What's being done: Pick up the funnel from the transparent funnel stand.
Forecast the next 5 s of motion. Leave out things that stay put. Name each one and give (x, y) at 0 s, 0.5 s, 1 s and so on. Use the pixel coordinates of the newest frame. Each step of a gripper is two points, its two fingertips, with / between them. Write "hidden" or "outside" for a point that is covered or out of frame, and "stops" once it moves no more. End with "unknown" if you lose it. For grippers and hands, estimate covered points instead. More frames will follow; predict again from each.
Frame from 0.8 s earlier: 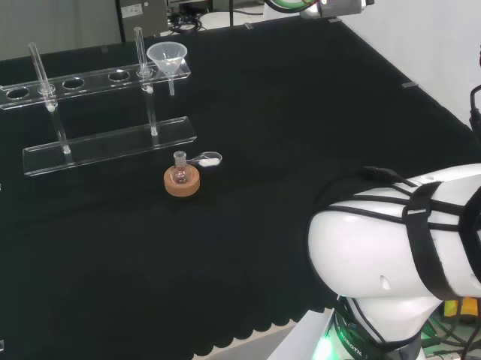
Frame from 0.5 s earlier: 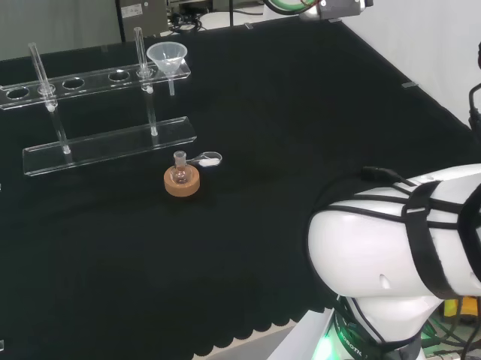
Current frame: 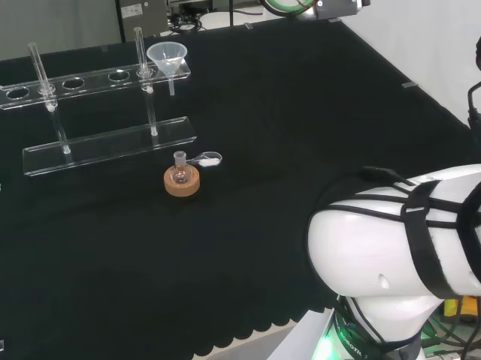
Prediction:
robot gripper: outside outside (244, 9)/(234, 0) (213, 13)/(204, 0) (193, 29)/(184, 1) (178, 44)/(168, 7) (166, 56)/(159, 16) (159, 64)/(154, 24) (158, 69)/(151, 29) (158, 73)/(152, 32) (159, 75)/(153, 34)

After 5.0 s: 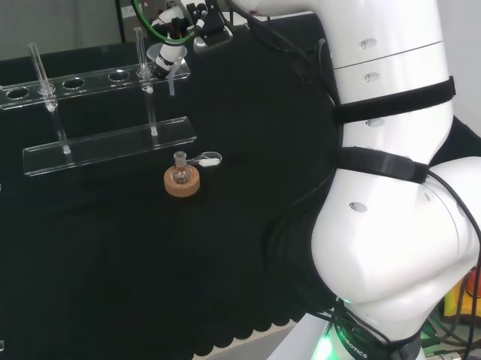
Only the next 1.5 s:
robot gripper: (159, 75)/(153, 34) (161, 78)/(155, 39) stops

